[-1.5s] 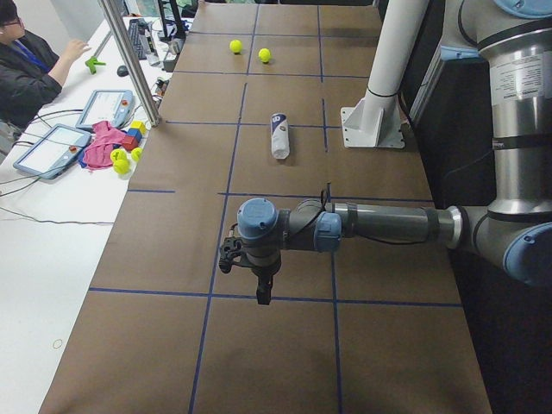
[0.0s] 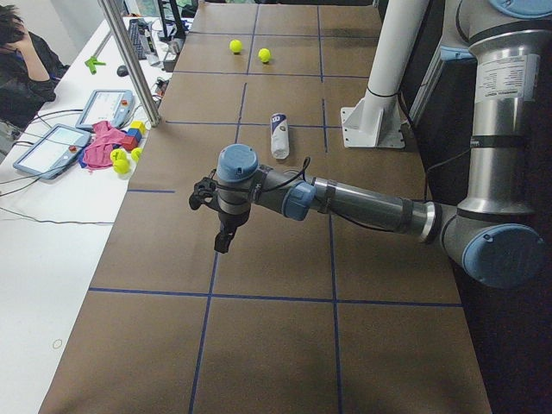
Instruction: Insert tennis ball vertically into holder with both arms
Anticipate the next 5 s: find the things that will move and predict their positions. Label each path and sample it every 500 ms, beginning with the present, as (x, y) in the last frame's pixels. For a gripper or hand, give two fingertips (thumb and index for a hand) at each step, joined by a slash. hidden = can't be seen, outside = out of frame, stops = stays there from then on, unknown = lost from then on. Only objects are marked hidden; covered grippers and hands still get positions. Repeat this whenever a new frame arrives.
person's hand: (19, 31)/(13, 21) (16, 31)/(8, 21) (13, 32)/(3, 21) (11, 31)/(2, 19) (8, 31)/(2, 18) (5, 31)/(1, 18) (2, 37)/(0, 26) (11, 37)/(7, 24) (15, 38)/(9, 27) (11, 43)/(6, 35) (6, 48)/(2, 44)
robot's left gripper: (225, 251)/(239, 225) (216, 191)/(236, 175) (232, 131)/(254, 122) (256, 110)/(276, 105) (263, 102)/(282, 101) (264, 107)/(284, 108) (269, 113)/(289, 114) (269, 116)/(289, 117) (270, 121)/(289, 121) (270, 126)/(289, 127) (270, 129)/(288, 130)

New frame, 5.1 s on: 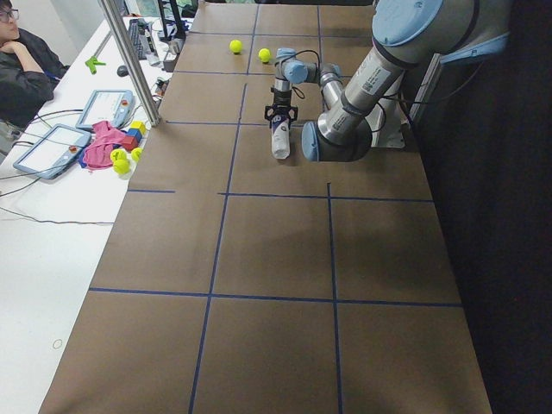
clear tennis ball can: (280, 137) (277, 127) (273, 118) (270, 107) (268, 95) (267, 83) (263, 83) (257, 92) (255, 99) (257, 103) (257, 105)
robot's left gripper: (271, 129)/(288, 130) (271, 131)/(283, 131) (268, 122)/(280, 123) (260, 92)/(273, 93) (256, 68)/(269, 67) (257, 62)/(271, 60) (255, 60)/(270, 59) (247, 76)/(261, 74) (246, 89)/(259, 87) stops

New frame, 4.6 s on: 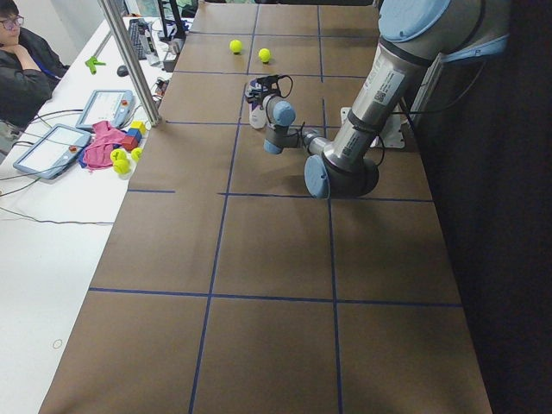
robot's right gripper: (281, 4)/outside (281, 4)/outside (281, 4)/outside (278, 4)/outside (274, 8)/(269, 2) (267, 28)/(264, 20) (267, 47)/(264, 39) (265, 56)/(261, 48) (268, 62)/(264, 53) (266, 62)/(263, 56) (261, 58)/(259, 52)

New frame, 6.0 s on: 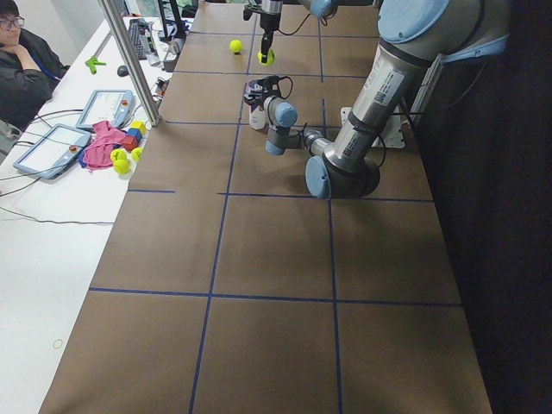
yellow tennis ball: (266, 57) (262, 67) (259, 80) (257, 103) (255, 120) stops
robot's right gripper: (264, 66)/(267, 59) (258, 78)/(262, 70) (259, 83)/(262, 75) (259, 83)/(263, 72) (259, 82)/(262, 71) (248, 68)/(250, 57) (240, 52)/(239, 41) (238, 39)/(234, 29) (236, 40)/(231, 31) (238, 45)/(232, 36) (241, 51)/(234, 42)

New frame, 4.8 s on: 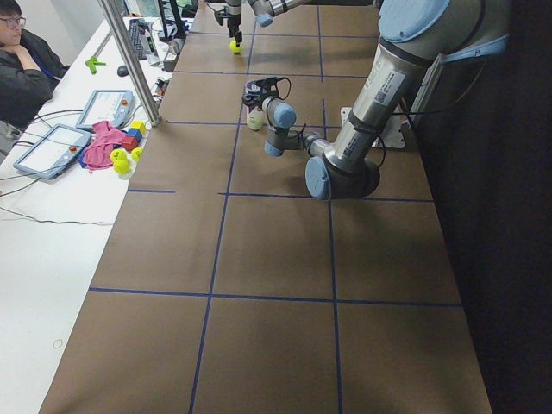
yellow tennis ball: (235, 47) (235, 47) (234, 45) (231, 43) (237, 47) (249, 55) (258, 63) (257, 83) (255, 104) (254, 109) (254, 109)
robot's right gripper: (239, 49)/(233, 40) (242, 53)/(235, 44) (239, 52)/(235, 45) (234, 51)/(231, 44) (240, 52)/(239, 46) (251, 63)/(253, 56) (259, 72)/(262, 66) (258, 80)/(261, 73) (258, 84)/(262, 74) (259, 84)/(262, 73) (254, 74)/(256, 64)

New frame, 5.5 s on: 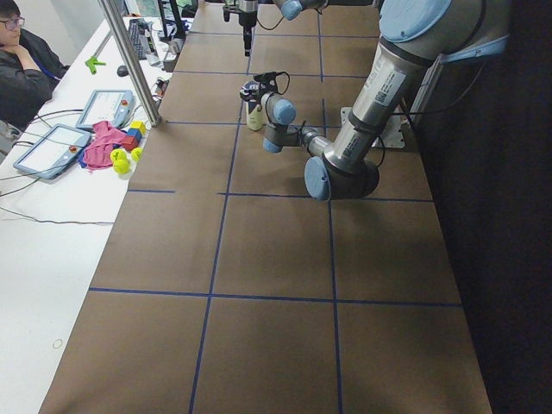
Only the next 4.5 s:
robot's left gripper: (243, 89)/(260, 85) (238, 80)/(256, 76) (226, 87)/(245, 82) (219, 111)/(237, 105) (194, 130)/(214, 122) (178, 153)/(199, 143) (173, 187)/(193, 173) (179, 225)/(198, 206) (210, 279)/(224, 253) (242, 308)/(253, 279)
robot's right gripper: (249, 59)/(248, 49) (247, 46)/(244, 35) (251, 27)/(245, 18) (261, 10)/(254, 2) (271, 6)/outside (274, 4)/outside (277, 4)/outside (282, 4)/outside stops

